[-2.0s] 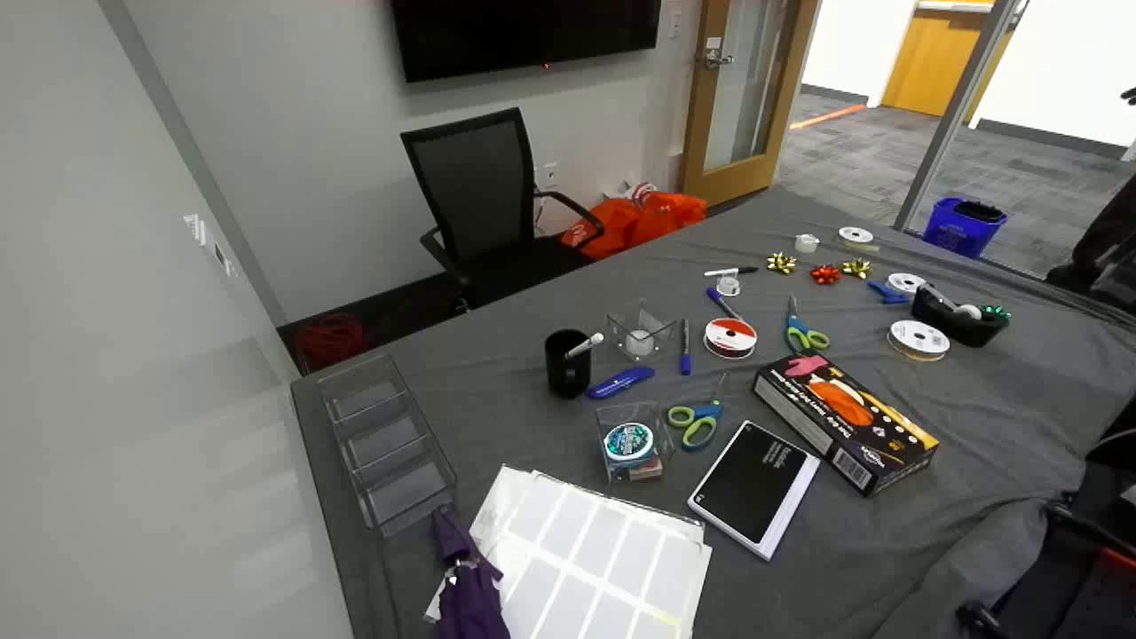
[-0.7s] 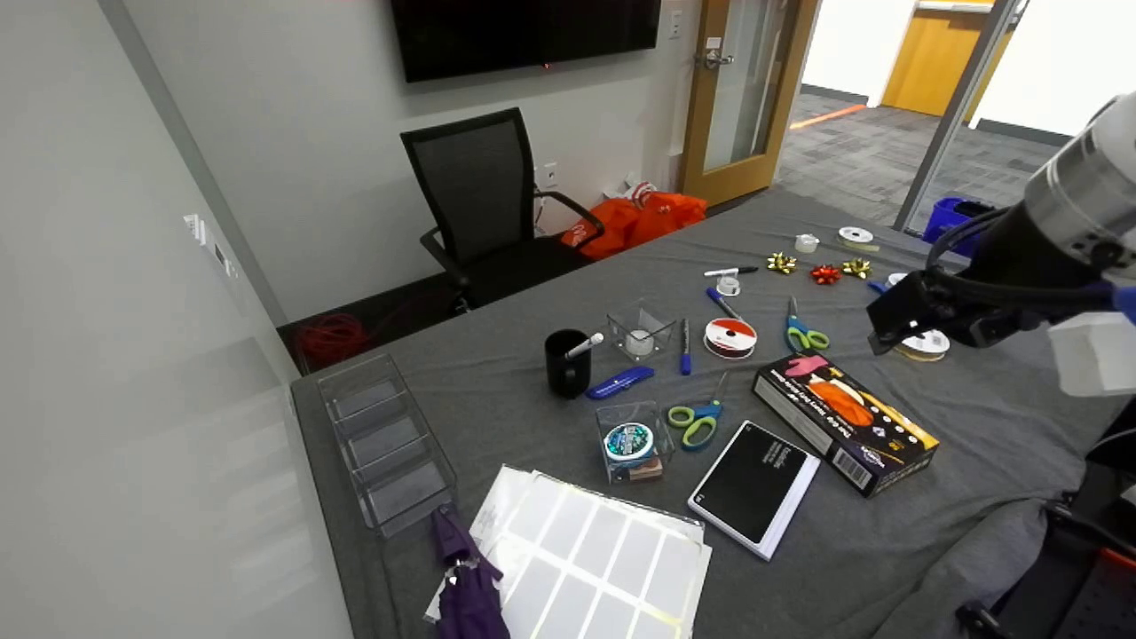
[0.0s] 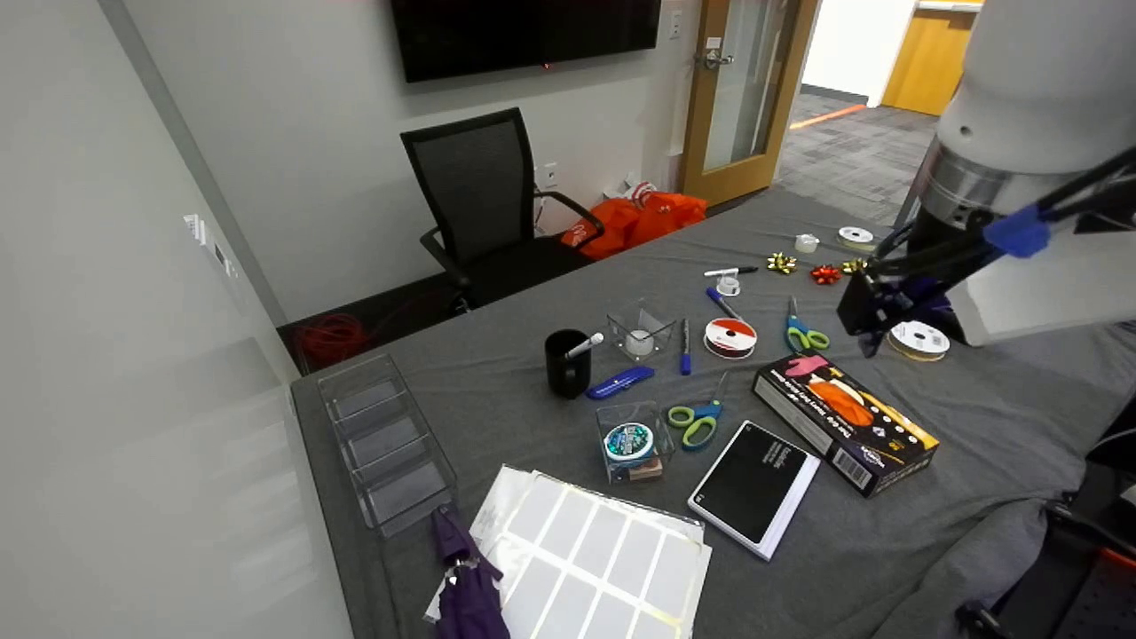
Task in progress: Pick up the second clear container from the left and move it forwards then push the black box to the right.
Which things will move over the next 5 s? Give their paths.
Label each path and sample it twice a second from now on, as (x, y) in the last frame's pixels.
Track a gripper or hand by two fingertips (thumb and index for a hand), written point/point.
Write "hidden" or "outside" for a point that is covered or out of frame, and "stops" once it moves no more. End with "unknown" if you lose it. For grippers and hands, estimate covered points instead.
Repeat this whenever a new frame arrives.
gripper: (969, 325)/(869, 343) (907, 306)/(820, 321) (905, 306)/(818, 321) (874, 322)/(793, 329) (793, 347)/(723, 348) (770, 350)/(702, 354) (697, 396)/(640, 401) (658, 396)/(609, 402) (670, 370)/(622, 378) (684, 392)/(635, 400) (686, 416)/(636, 426)

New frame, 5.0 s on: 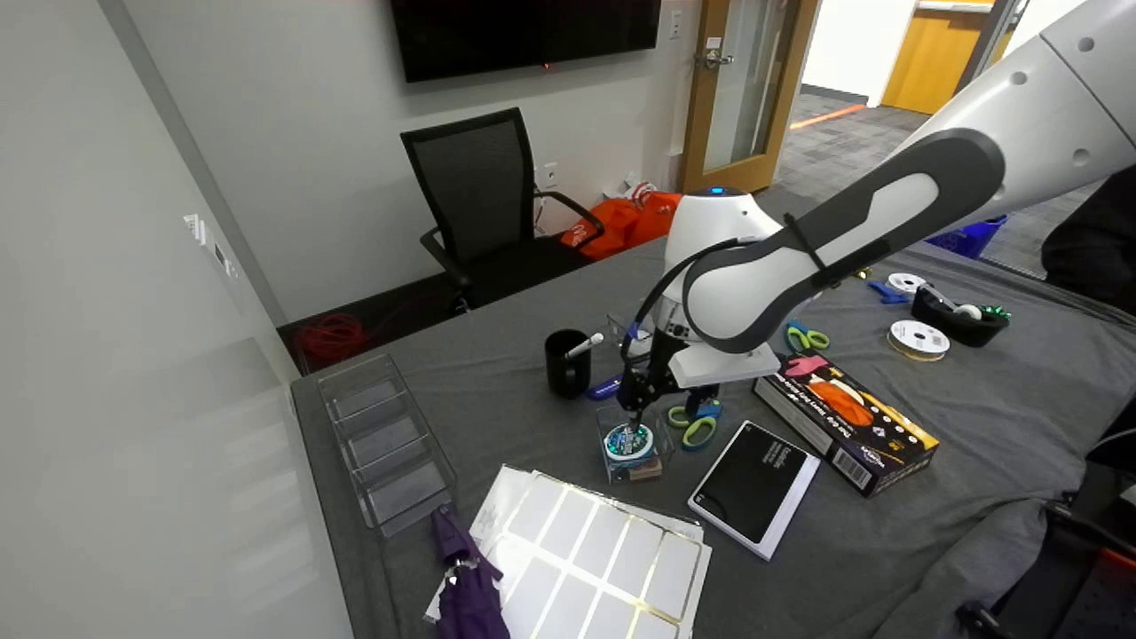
clear square plastic container: (634, 442) (634, 442) (634, 442) (634, 442) (634, 442) (634, 442) (635, 444) (642, 441) (715, 421) (774, 420) (797, 446)
round teal mint tin: (628, 444) (628, 444) (628, 444) (628, 444) (629, 444) (630, 444) (630, 446) (639, 439) (712, 421) (772, 422) (793, 446)
gripper: (686, 416)/(636, 426) (683, 416)/(634, 425) (682, 410)/(632, 419) (681, 411)/(632, 419) (679, 423)/(639, 429) (663, 425)/(648, 427) (656, 423)/(654, 424) (659, 419)/(657, 420) (721, 394)/(719, 395) (774, 391)/(773, 393) (789, 423)/(789, 424)

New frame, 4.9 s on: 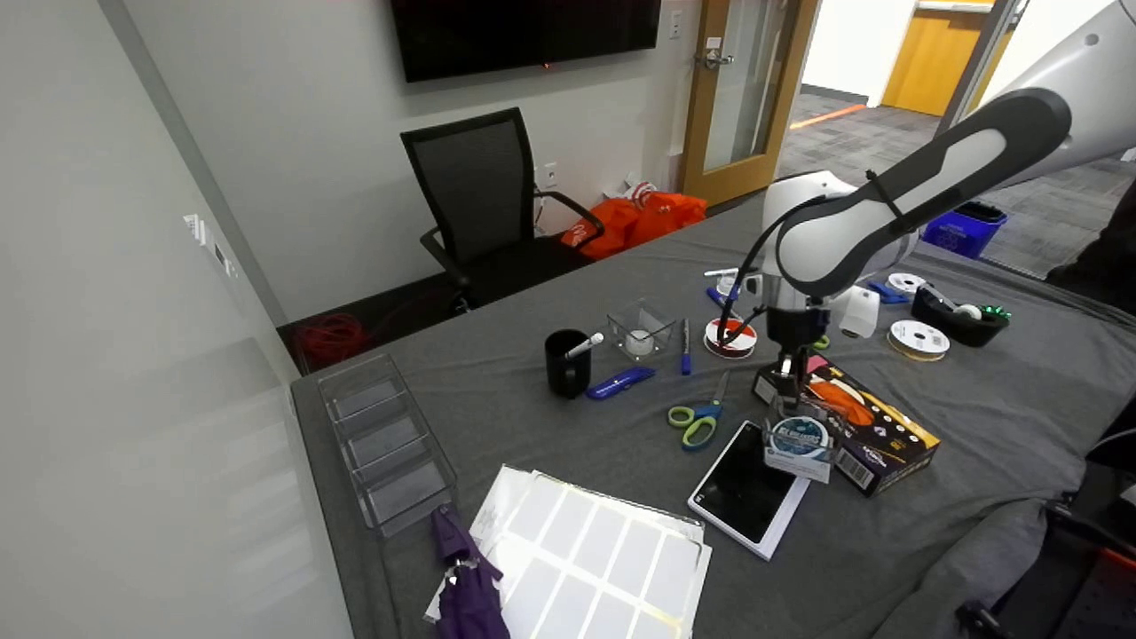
clear square plastic container: (802, 438) (781, 468) (767, 476) (765, 482) stops
round teal mint tin: (799, 438) (775, 468) (761, 474) (760, 480) (760, 490) stops
black and white notebook: (754, 488) (734, 515) (726, 522) stops
human hand: outside outside outside outside outside outside outside outside (1125, 195)/(1132, 206) (1125, 204)/(1132, 216) (1128, 232)/(1132, 244)
gripper: (791, 411)/(791, 412) (769, 440)/(768, 441) (749, 441)/(748, 444) (750, 430)/(744, 451) (761, 425)/(748, 455) (773, 423)/(756, 453) (782, 401)/(762, 429) (778, 366)/(756, 392) (775, 355)/(743, 376) (772, 362)/(732, 372) (743, 363)/(716, 362)

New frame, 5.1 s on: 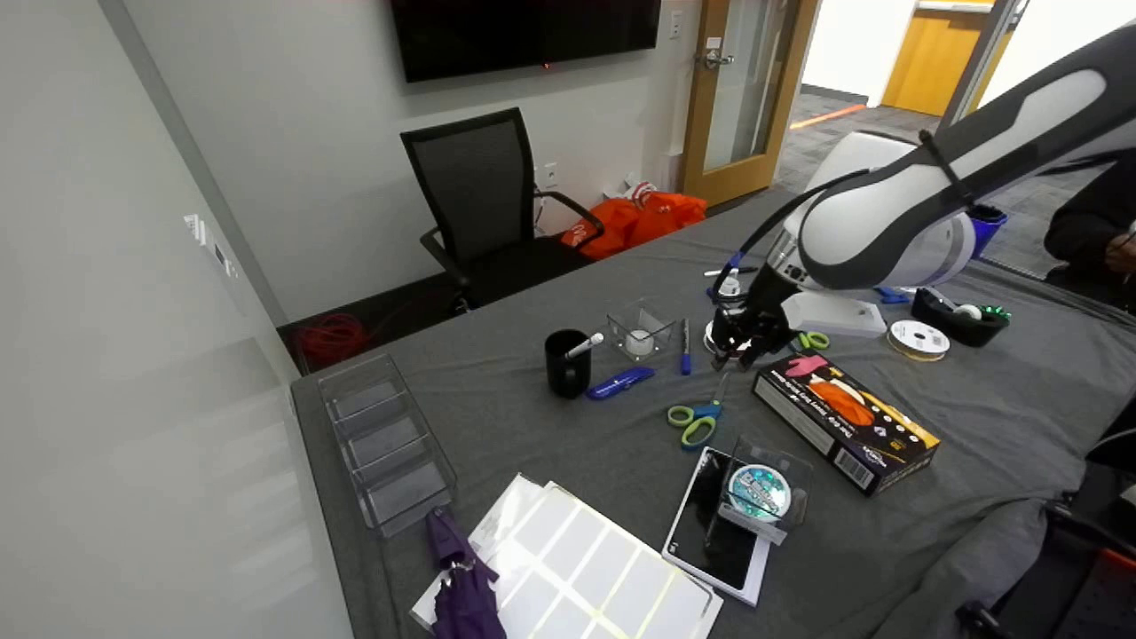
black glove box: (845, 421) (845, 421) (845, 421) (845, 421) (861, 414) (882, 409) stops
gripper: (741, 365)/(717, 364) (756, 383)/(756, 383) (785, 397)/(784, 397) (789, 419)/(789, 419) (805, 397)/(804, 397) (845, 360)/(844, 360) (867, 351)/(867, 351) (828, 359)/(828, 360) (813, 337)/(812, 337) (823, 332)/(823, 332) (812, 341)/(812, 342)

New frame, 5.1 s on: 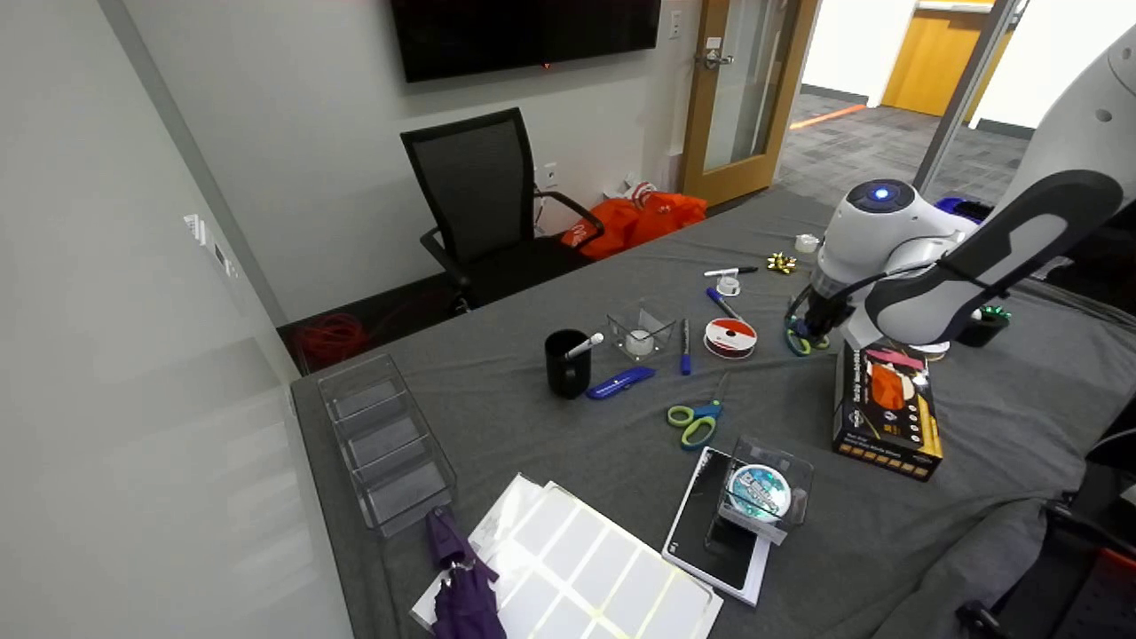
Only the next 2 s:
gripper: (812, 341)/(812, 341) (837, 336)/(837, 336) (877, 351)/(876, 351) (873, 368)/(873, 368) (841, 382)/(841, 382)

